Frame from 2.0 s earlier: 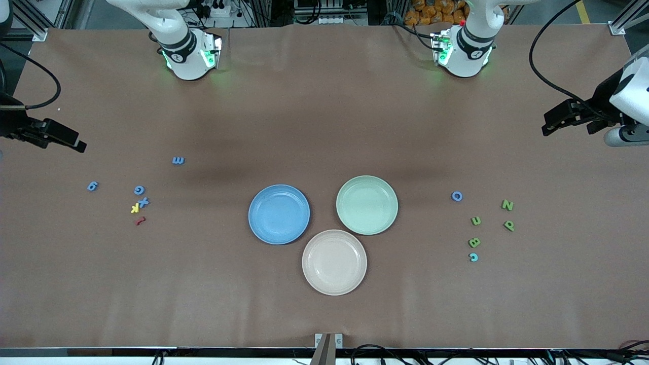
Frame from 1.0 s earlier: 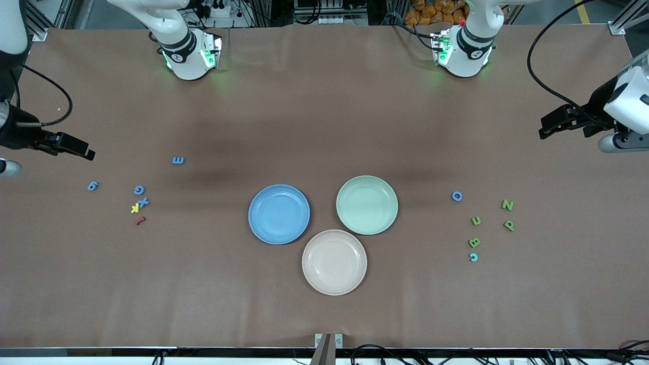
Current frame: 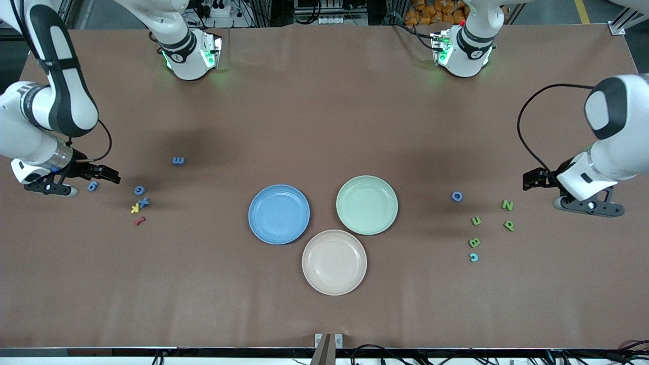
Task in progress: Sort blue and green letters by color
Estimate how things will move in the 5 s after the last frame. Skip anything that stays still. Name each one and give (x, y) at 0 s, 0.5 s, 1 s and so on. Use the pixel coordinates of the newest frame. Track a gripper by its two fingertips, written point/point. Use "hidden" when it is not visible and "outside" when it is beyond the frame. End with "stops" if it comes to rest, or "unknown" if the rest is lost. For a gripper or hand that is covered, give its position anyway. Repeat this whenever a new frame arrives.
blue letter G: (139, 190) (139, 190) (139, 190) (139, 190) (139, 190) (142, 192) (152, 199) (162, 206) (193, 207) (228, 207) (263, 207)
green letter N: (508, 205) (508, 205) (508, 205) (508, 205) (508, 205) hidden hidden hidden hidden hidden (376, 211)
robot's left gripper: (525, 188)/(559, 193) (506, 197)/(535, 205) (503, 200)/(530, 208) (497, 202)/(522, 210) (503, 206)/(512, 210) (501, 205)/(511, 209) (465, 203)/(475, 205) (408, 203)/(418, 202) (381, 207)/(390, 204) (377, 209)/(388, 205) (380, 214)/(406, 207)
robot's right gripper: (92, 178)/(118, 181) (111, 185)/(135, 188) (124, 189)/(148, 192) (131, 188)/(155, 189) (128, 187)/(152, 187) (135, 188)/(145, 188) (137, 190)/(146, 191) (155, 202)/(165, 203) (204, 208)/(212, 211) (252, 209)/(259, 214) (260, 203)/(276, 217)

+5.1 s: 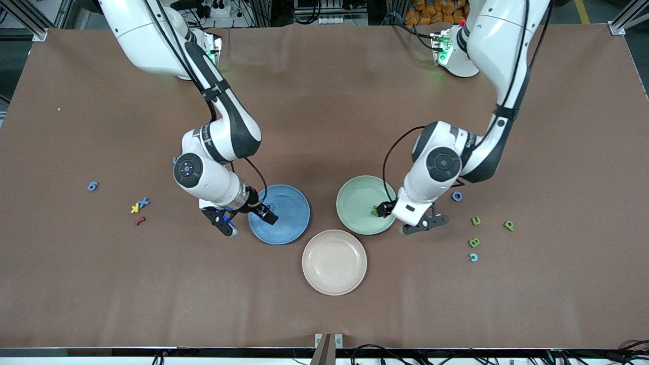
blue letter E: (178, 160) hidden (178, 160) (178, 160) (178, 160) (178, 160) (178, 160) (178, 160) (178, 160) (180, 166) (194, 181)
green letter P: (509, 225) (509, 225) hidden hidden hidden (508, 226) (507, 227) (506, 228) (504, 230) (488, 230) hidden
robot's left gripper: (384, 215)/(410, 208) (423, 221)/(451, 217) (468, 227)/(493, 219) (505, 227)/(527, 214) (500, 228)/(521, 214) (506, 232)/(526, 216) (505, 236)/(520, 220) (505, 235)/(509, 229) (504, 236)/(508, 231) (493, 235)/(499, 230) (443, 224)/(449, 220)
robot's right gripper: (257, 203)/(275, 218) (205, 211)/(226, 224) (181, 197)/(206, 204) (175, 175)/(200, 176) (158, 165)/(182, 163) (158, 161)/(182, 160) (164, 160)/(187, 160) (166, 160)/(189, 160) (173, 161)/(186, 161) (175, 163)/(185, 163) (193, 181)/(204, 181)

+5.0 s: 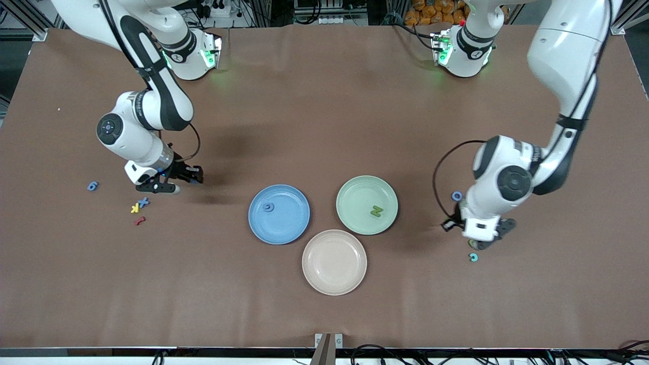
blue letter E: (194, 181) hidden (291, 222) (295, 221) stops
robot's left gripper: (447, 225)/(453, 221) (394, 210)/(399, 205) (378, 203)/(383, 198) (380, 212)/(394, 197) (405, 224)/(427, 208) (439, 227)/(465, 218) (465, 227)/(492, 223) (460, 225)/(485, 222) (461, 223)/(487, 221) (469, 224)/(482, 223) (472, 225)/(480, 224)
robot's right gripper: (191, 180)/(202, 180) (236, 201)/(245, 203) (264, 205)/(280, 213) (218, 212)/(240, 218) (173, 214)/(196, 216) (141, 208)/(163, 207) (128, 207)/(150, 203) (123, 208)/(147, 199) (125, 212)/(149, 200) (132, 209)/(157, 197) (133, 207)/(157, 195)

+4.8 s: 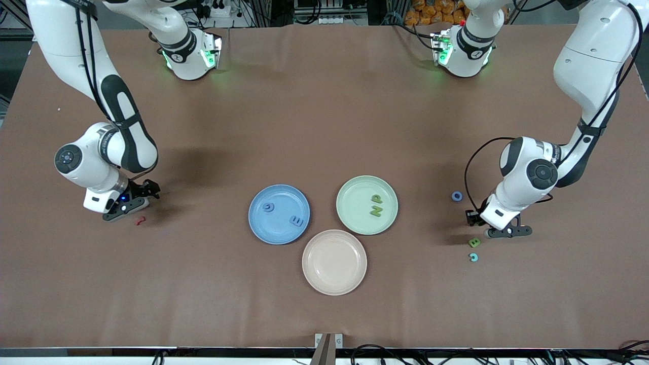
green letter U: (476, 220) hidden hidden hidden hidden hidden (385, 210) stops
robot's left gripper: (471, 224)/(480, 224) (476, 224)/(484, 224) (463, 222)/(471, 222) (418, 217)/(426, 214) (390, 211)/(397, 208) (376, 210)/(386, 203) (375, 216)/(398, 202) (399, 223)/(424, 211) (432, 230)/(459, 223) (457, 232)/(485, 230) (464, 239)/(491, 238)
robot's right gripper: (132, 208)/(157, 196) (132, 206)/(156, 194) (131, 205)/(155, 194) (130, 205)/(154, 194) (131, 205)/(155, 194) (131, 206)/(155, 195) (135, 206)/(154, 197) (140, 206)/(149, 202) (168, 207)/(176, 204) (213, 208)/(222, 206) (264, 200)/(274, 202)

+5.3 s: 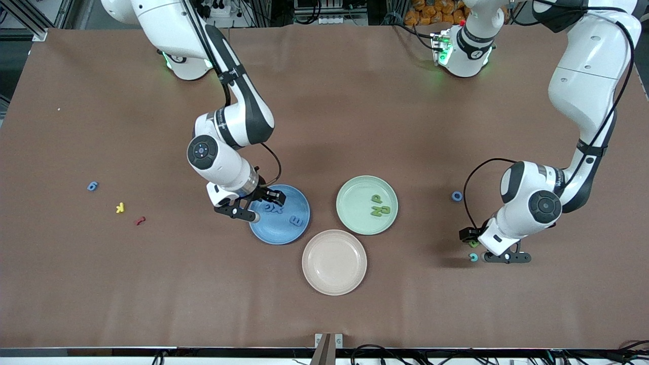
green letter B: (474, 242) (474, 242) (474, 242) hidden hidden hidden hidden hidden hidden hidden (376, 210)
robot's left gripper: (464, 240)/(491, 240) (463, 241)/(489, 242) (470, 243)/(481, 243) (470, 245)/(481, 245) (448, 238)/(458, 236) (406, 225)/(416, 221) (377, 211)/(387, 207) (370, 211)/(389, 201) (392, 220)/(417, 210) (433, 226)/(460, 219) (470, 228)/(499, 224)
robot's right gripper: (263, 199)/(281, 203) (237, 202)/(263, 204) (169, 203)/(197, 205) (130, 199)/(157, 202) (62, 179)/(87, 185) (77, 183)/(98, 190) (82, 182)/(102, 190) (83, 183)/(101, 189) (88, 186)/(94, 188) (106, 200)/(112, 201) (155, 220)/(161, 222)

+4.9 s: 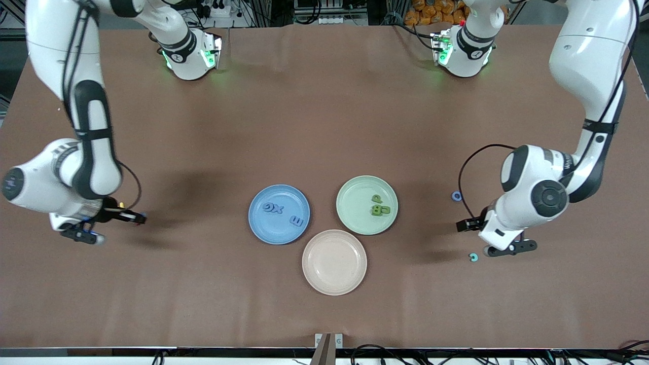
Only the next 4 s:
blue letter P: hidden (225, 210) (261, 212) (289, 212) stops
robot's left gripper: (461, 229)/(489, 224) (500, 219)/(531, 216) (511, 196)/(543, 190) (528, 161)/(564, 153) (552, 146)/(593, 143) (557, 164)/(599, 163) (549, 172)/(591, 172) (548, 171)/(590, 172) (543, 167)/(585, 168)
robot's right gripper: (136, 218)/(142, 220) (214, 211)/(219, 215) (259, 205)/(263, 211) (279, 200)/(289, 216) (238, 211)/(258, 227) (196, 211)/(222, 221) (153, 188)/(182, 192) (120, 167)/(154, 166) (87, 153)/(126, 150)

